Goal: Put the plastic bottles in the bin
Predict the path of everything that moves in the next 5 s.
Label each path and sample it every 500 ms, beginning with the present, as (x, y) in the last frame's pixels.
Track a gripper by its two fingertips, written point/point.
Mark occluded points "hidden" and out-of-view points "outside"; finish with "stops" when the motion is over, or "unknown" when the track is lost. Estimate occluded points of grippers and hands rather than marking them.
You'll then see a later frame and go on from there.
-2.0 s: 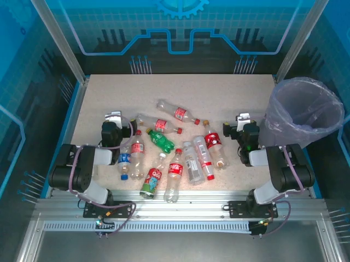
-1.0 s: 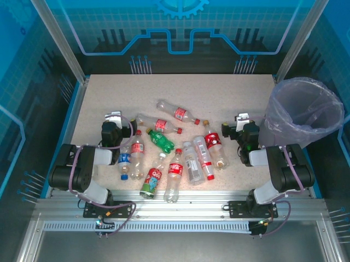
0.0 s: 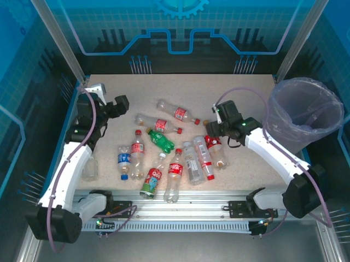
yellow-capped cola bottle: (215, 146) (215, 146) (215, 144) (216, 139) (246, 90) (295, 75) (297, 95) (273, 102) (255, 105) (242, 106) (238, 119)
grey bin with plastic liner: (299, 116) (299, 116) (299, 116) (299, 116) (299, 116) (299, 116) (294, 117) (280, 118) (265, 117) (248, 115) (244, 115)
robot's left gripper: (104, 104)/(123, 98) (121, 113)/(137, 108) (122, 114)/(138, 108) (122, 115)/(138, 109) (122, 114)/(138, 109) (122, 114)/(138, 109) (122, 114)/(139, 109) (122, 114)/(139, 109) (122, 114)/(139, 109) (121, 115)/(138, 110) (119, 121)/(137, 117)
robot's right gripper: (211, 128)/(226, 124) (209, 144)/(221, 140) (208, 143)/(221, 140) (210, 137)/(221, 135) (233, 86)/(249, 83) (303, 80)/(323, 82) (291, 97)/(307, 100) (271, 106)/(283, 110) (236, 102)/(247, 105) (233, 105)/(244, 106) (234, 120)/(248, 121)

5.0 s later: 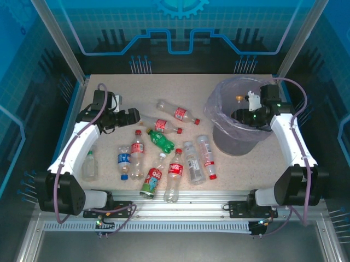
blue-label Pepsi bottle: (124, 162) (124, 162) (124, 162) (125, 159) (134, 146) (156, 123) (166, 113) (166, 112) (167, 111) (180, 99) (240, 83)
robot's left gripper: (119, 122)/(137, 117) (113, 142)/(129, 136) (114, 154)/(129, 148) (119, 158)/(131, 153) (122, 138)/(131, 133) (151, 109)/(158, 104) (162, 109)/(167, 104) (162, 108)/(167, 103) (162, 107)/(168, 101) (150, 104)/(156, 93) (130, 134)/(144, 126)
robot's right gripper: (234, 120)/(248, 121) (237, 108)/(254, 108) (237, 102)/(254, 101) (237, 102)/(254, 101) (234, 102)/(250, 99) (174, 118)/(186, 108) (161, 121)/(173, 112) (163, 118)/(174, 111) (165, 115)/(173, 111) (179, 104)/(187, 100) (242, 88)/(254, 87)

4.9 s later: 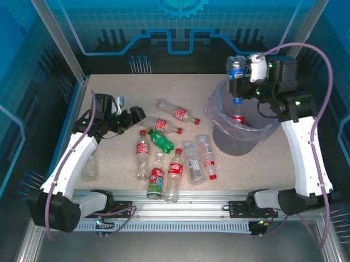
blue-label Pepsi bottle: (237, 77) (252, 106) (246, 112) hidden hidden hidden hidden hidden hidden hidden hidden
red-capped cola bottle: (143, 156) (143, 156) (141, 155) (137, 156) (134, 150) (149, 125) (165, 115) (170, 114) (172, 111) (175, 106) (189, 94)
robot's left gripper: (132, 124)/(145, 116) (130, 155)/(144, 149) (132, 163)/(145, 157) (130, 164)/(143, 159) (131, 162)/(139, 159) (144, 125)/(151, 124) (166, 125)/(172, 125) (170, 126)/(175, 126) (171, 124)/(176, 125) (170, 123)/(177, 124) (149, 139)/(164, 138)
robot's right gripper: (230, 83)/(242, 81) (245, 109)/(257, 109) (238, 118)/(252, 117) (236, 106)/(253, 105) (223, 107)/(239, 104) (196, 111)/(210, 105) (169, 113)/(183, 108) (165, 109)/(177, 106) (166, 105)/(176, 104) (168, 104)/(176, 103) (177, 84)/(185, 83)

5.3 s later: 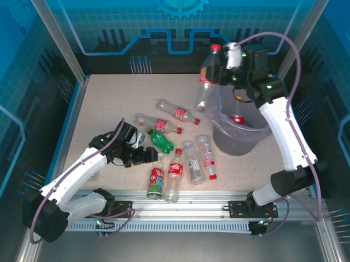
red-capped cola bottle: (208, 79) (247, 83) (239, 104) (235, 112) stops
Qoo bottle with colourful label: (156, 177) (156, 177) (153, 177) (153, 178) (154, 175) (152, 160) (161, 134) (172, 124) (176, 122) (182, 114) (206, 94)
robot's left gripper: (141, 163)/(156, 160) (140, 179)/(156, 176) (145, 181)/(159, 179) (147, 181)/(158, 179) (150, 178)/(159, 176) (148, 164)/(156, 163) (159, 134)/(166, 135) (171, 126)/(177, 128) (175, 125)/(180, 126) (171, 124)/(184, 127) (157, 161)/(171, 162)
robot's right gripper: (206, 71)/(216, 70) (246, 76)/(258, 76) (236, 98)/(246, 98) (231, 109)/(242, 109) (227, 110)/(243, 110) (232, 100)/(250, 99) (195, 109)/(210, 104) (174, 112)/(186, 108) (169, 111)/(176, 109) (175, 105)/(181, 104) (205, 77)/(213, 77)

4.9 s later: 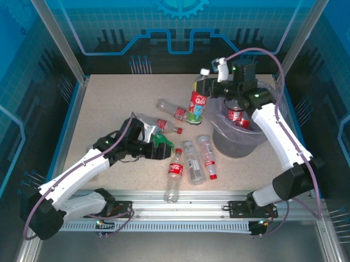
Qoo bottle with colourful label: (199, 98) (237, 79) (260, 87) (261, 107) (258, 114) (258, 116) (258, 119) stops
red-capped Coca-Cola bottle: (174, 177) (175, 176) (173, 173) (168, 166) (167, 161) (169, 156) (171, 151) (175, 135) (179, 121) (180, 119) (184, 110)
green plastic bottle: (161, 141) (161, 141) (161, 140) (157, 138) hidden hidden hidden hidden (152, 141) stops
robot's left gripper: (157, 152)/(171, 153) (161, 174)/(175, 176) (167, 173)/(179, 174) (165, 167)/(174, 169) (162, 161)/(170, 162) (163, 160)/(171, 160) (167, 155)/(175, 156) (171, 133)/(178, 135) (177, 122)/(183, 124) (179, 121)/(185, 123) (175, 119)/(186, 123)
robot's right gripper: (195, 86)/(202, 85) (242, 53)/(252, 53) (261, 73)/(273, 73) (255, 101)/(266, 102) (250, 112)/(260, 112) (250, 99)/(269, 100) (239, 97)/(256, 97) (205, 108)/(218, 104) (180, 111)/(192, 108) (176, 109)/(184, 108) (178, 106)/(185, 105)

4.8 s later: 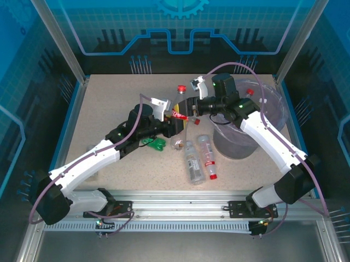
red-capped Coca-Cola bottle: (179, 118) (190, 98) (250, 73) (240, 96) (235, 107) (234, 113) stops
clear white-capped bottle: (194, 163) (194, 163) (194, 163) (194, 163) (194, 163) (194, 163) (194, 163) (194, 163) (194, 163) (194, 163) (187, 160)
robot's left gripper: (179, 120)/(185, 122) (165, 125)/(180, 129) (162, 137)/(177, 138) (186, 111)/(196, 111) (208, 113)/(217, 113) (210, 111)/(219, 111) (208, 112)/(218, 112) (185, 123)/(201, 123) (179, 166)/(196, 163) (184, 175)/(201, 171) (180, 171)/(191, 169)
robot's right gripper: (177, 108)/(184, 107) (188, 88)/(196, 87) (251, 64)/(262, 65) (241, 88)/(251, 90) (233, 97)/(241, 98) (227, 107)/(238, 108) (231, 94)/(247, 94) (235, 96)/(253, 95) (233, 100)/(252, 99) (231, 101)/(250, 101) (229, 104)/(247, 103)

